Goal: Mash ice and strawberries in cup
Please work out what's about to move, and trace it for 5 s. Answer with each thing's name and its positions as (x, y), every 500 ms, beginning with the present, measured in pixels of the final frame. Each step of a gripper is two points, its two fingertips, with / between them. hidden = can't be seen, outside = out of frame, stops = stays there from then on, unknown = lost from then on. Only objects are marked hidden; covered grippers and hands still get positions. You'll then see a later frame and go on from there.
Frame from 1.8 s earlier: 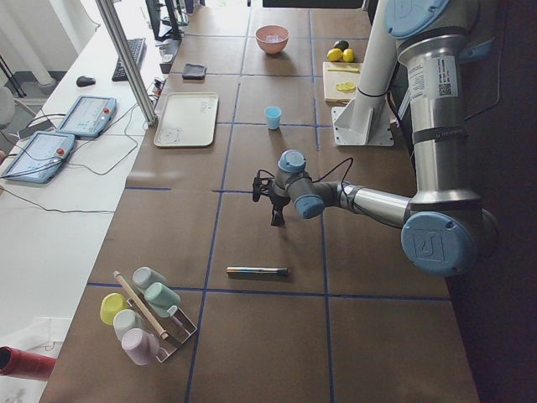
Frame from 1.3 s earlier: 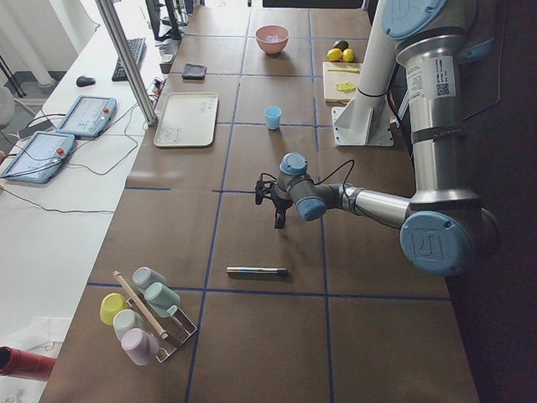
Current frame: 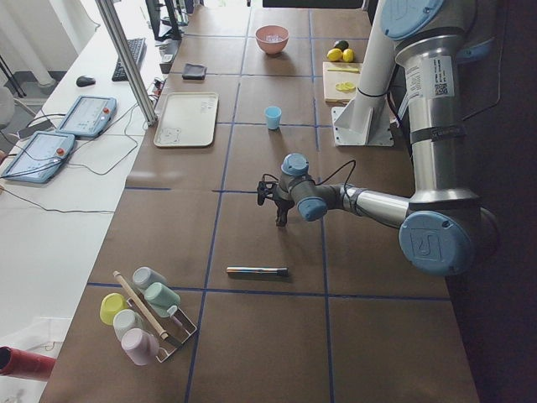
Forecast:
robot's left gripper: (279, 223)/(280, 216) (281, 209)/(282, 202) (274, 163)/(274, 157) (260, 124)/(259, 119) (258, 112)/(257, 107) (269, 108)/(267, 103) (273, 109)/(272, 104) (273, 112)/(271, 104) (271, 114)/(268, 100) (258, 130)/(257, 114) (244, 166)/(247, 148)
robot's right gripper: (252, 11)/(249, 5) (253, 12)/(251, 6) (257, 12)/(255, 6) (264, 10)/(261, 5) (267, 10)/(264, 4) stops

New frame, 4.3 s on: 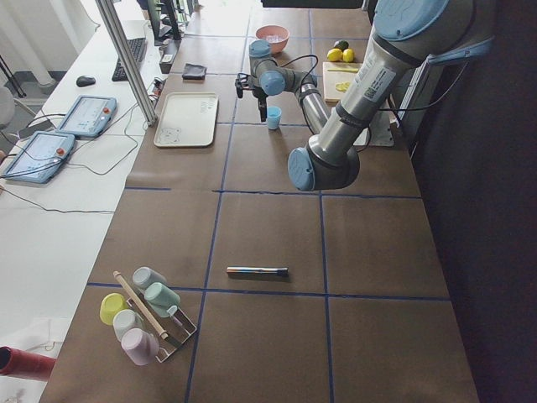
steel muddler with black tip: (257, 271) (257, 271) (257, 271) (257, 271) (257, 271) (257, 271) (257, 271) (257, 270) (254, 248) (252, 227) (252, 190)
robot's left gripper: (263, 121)/(261, 107) (249, 148)/(250, 132) (235, 202)/(242, 183) (232, 248)/(239, 226) (235, 277)/(239, 253) (239, 284)/(241, 260) (243, 283)/(246, 260) (245, 283)/(247, 260) (246, 277)/(247, 268) (242, 249)/(243, 242) (235, 181)/(238, 175)

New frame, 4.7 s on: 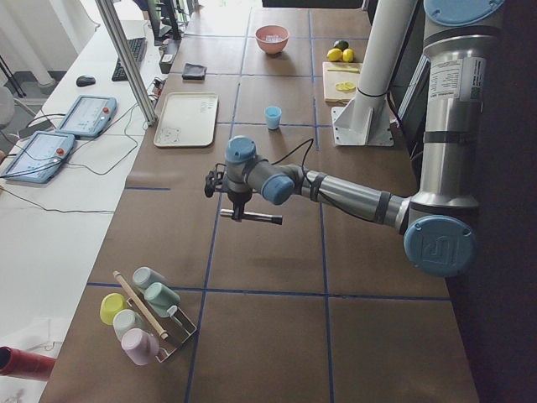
steel muddler with black tip: (251, 217) (254, 167) (256, 118) (260, 92) (264, 90) (268, 88) (268, 88) (266, 89) (264, 91) (264, 95) (266, 96)
robot's left gripper: (239, 221)/(240, 214) (235, 147)/(238, 142) (241, 104)/(245, 100) (249, 80)/(253, 75) (251, 82)/(255, 77) (255, 82)/(259, 77) (266, 81)/(269, 77) (263, 82)/(267, 77) (256, 83)/(260, 79) (257, 89)/(260, 84) (258, 90)/(262, 86)

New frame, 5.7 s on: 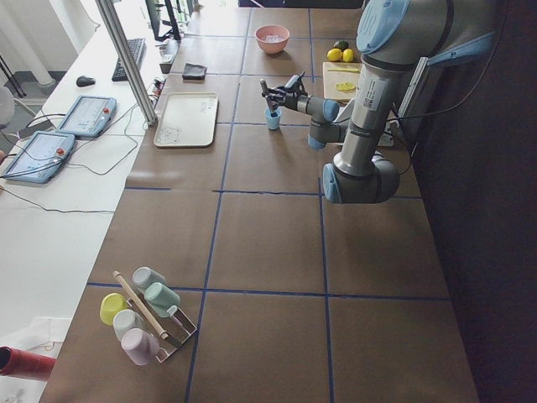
steel muddler with black tip: (268, 99) (268, 102) (268, 95) (259, 94) (248, 95) (236, 97) hidden hidden hidden (254, 256) (256, 261)
robot's left gripper: (262, 94)/(265, 89) (262, 96)/(265, 92) (262, 93)/(266, 89) (256, 78)/(260, 73) (235, 78)/(239, 74) (219, 115)/(223, 109) (222, 153)/(224, 146) (224, 182)/(225, 175) (233, 218)/(233, 210) (242, 255)/(243, 247) (244, 269)/(245, 261)

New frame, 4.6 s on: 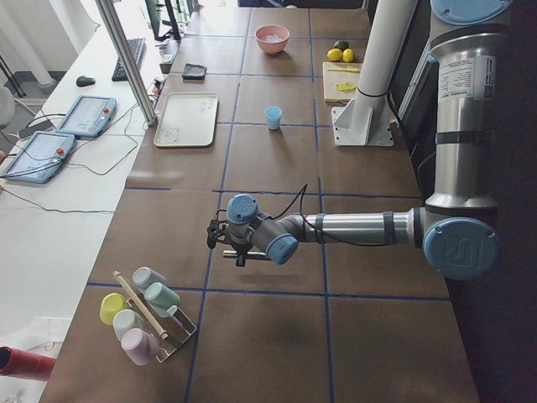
steel muddler with black tip: (254, 256) (256, 262) (258, 266) stops
robot's left gripper: (243, 259)/(244, 251) (245, 269)/(245, 262) (247, 270)/(248, 262) (246, 274)/(249, 251) (243, 266)/(249, 242) (230, 280)/(239, 252) (241, 300)/(247, 269) (246, 302)/(251, 271) stops

